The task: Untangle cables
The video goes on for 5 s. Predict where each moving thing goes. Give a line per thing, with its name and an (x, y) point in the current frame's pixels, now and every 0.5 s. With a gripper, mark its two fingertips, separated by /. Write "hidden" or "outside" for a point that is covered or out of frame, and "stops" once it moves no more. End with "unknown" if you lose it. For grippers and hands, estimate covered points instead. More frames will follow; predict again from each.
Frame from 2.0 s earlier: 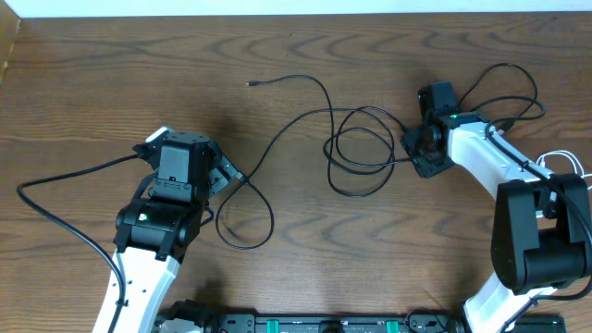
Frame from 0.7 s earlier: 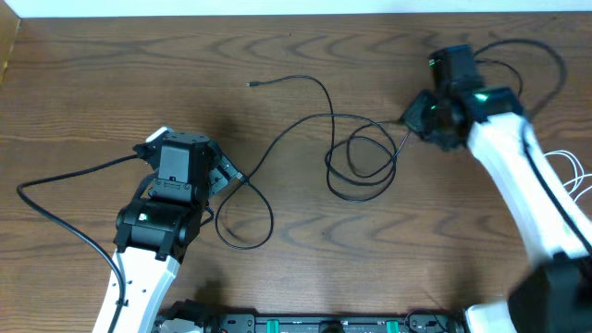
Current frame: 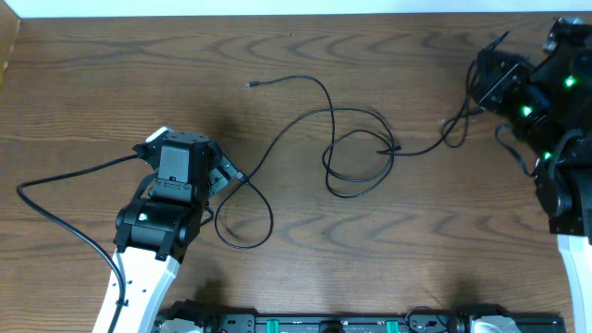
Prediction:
short black cable: (456, 113) (426, 81) (388, 100) (437, 92) (487, 83) (532, 77) (553, 79) (554, 74) (564, 65) (573, 64) (571, 67)
robot's right gripper: (485, 51)/(485, 51) (432, 39)/(432, 39) (408, 67)/(408, 67) (370, 61)/(370, 61) outside outside outside (575, 88)/(585, 93) (536, 60)/(566, 73) (569, 74)/(569, 74) (571, 91)/(571, 91)

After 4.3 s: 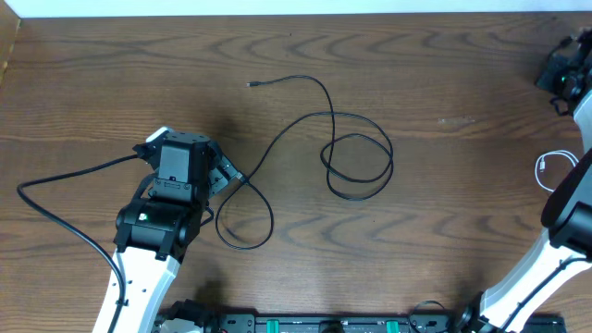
short black cable: (574, 63) (572, 66) (570, 69) (568, 72) (568, 74) (562, 80) (540, 94) (538, 96) stops
robot's right gripper: (556, 72)/(556, 72) (584, 75)/(584, 75) (574, 88)/(574, 88) (576, 84)/(576, 84) (590, 95)/(590, 95) (571, 104)/(571, 104) (537, 112)/(537, 112) (544, 97)/(547, 98) (416, 93)/(446, 101) (318, 136)/(357, 139) (312, 155)/(341, 153)

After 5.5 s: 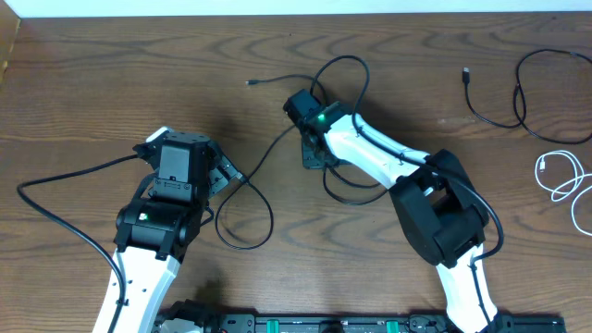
long black cable: (312, 159) (348, 149) (361, 144) (375, 140) (380, 138) (380, 138) (381, 138) (387, 136) (403, 120) (408, 116) (408, 118)
robot's right gripper: (328, 159)/(328, 159) (385, 134)/(385, 134) (403, 126)/(406, 126) (338, 120)/(362, 122) (299, 181)/(329, 183) (287, 204)/(322, 219) (296, 224)/(296, 224) (334, 201)/(334, 201) (406, 122)/(406, 122) (432, 85)/(432, 85) (441, 105)/(461, 103)

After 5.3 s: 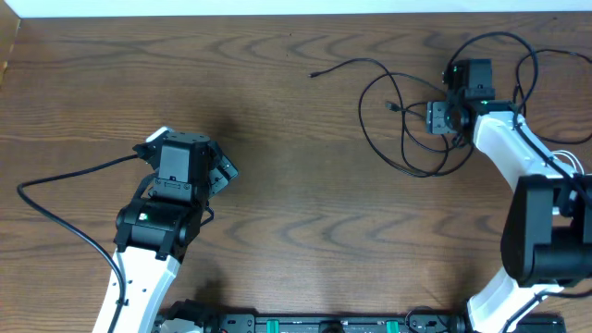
long black cable: (409, 121) (409, 121) (383, 118) (389, 115) (398, 111) (386, 113) stops
robot's right gripper: (434, 118)/(466, 117) (445, 127)/(477, 131) (430, 125)/(439, 126) (437, 113)/(465, 117) (445, 107)/(468, 111) (407, 113)/(438, 111) (443, 103)/(475, 109) (464, 89)/(503, 97) (505, 70)/(547, 81) (521, 91)/(545, 100) (514, 102)/(525, 107)

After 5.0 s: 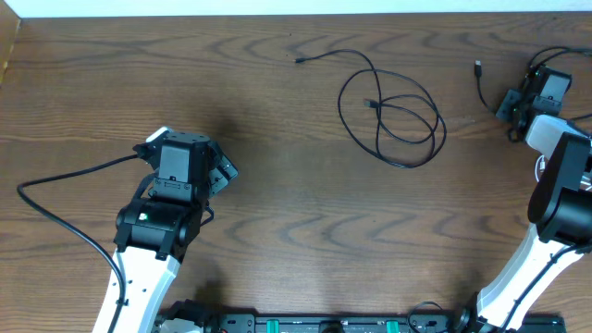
robot's right gripper: (514, 102)/(525, 107) (513, 96)/(513, 96) (491, 62)/(491, 62) (516, 87)/(532, 92) (552, 147)/(559, 152) (554, 146)/(557, 148) (557, 28)/(569, 33) (498, 34)/(526, 33) (482, 59)/(518, 54) (476, 129)/(527, 118) (469, 187)/(536, 166)

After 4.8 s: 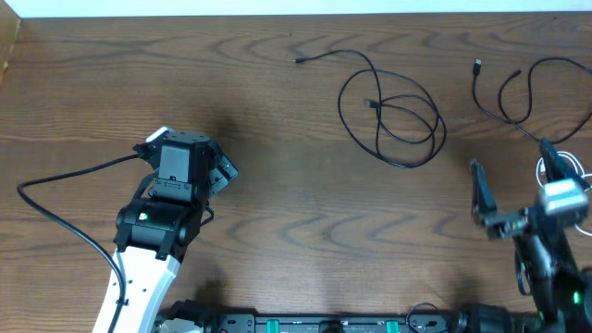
robot's right gripper: (477, 160)/(539, 144) (461, 232)/(532, 204) (466, 246)/(556, 220) (477, 234)/(566, 230) (460, 197)/(540, 171) (460, 197)/(541, 169) (447, 205)/(521, 172) (446, 203)/(517, 171) (455, 183)/(520, 173) (440, 184)/(496, 177) (439, 188)/(492, 183)

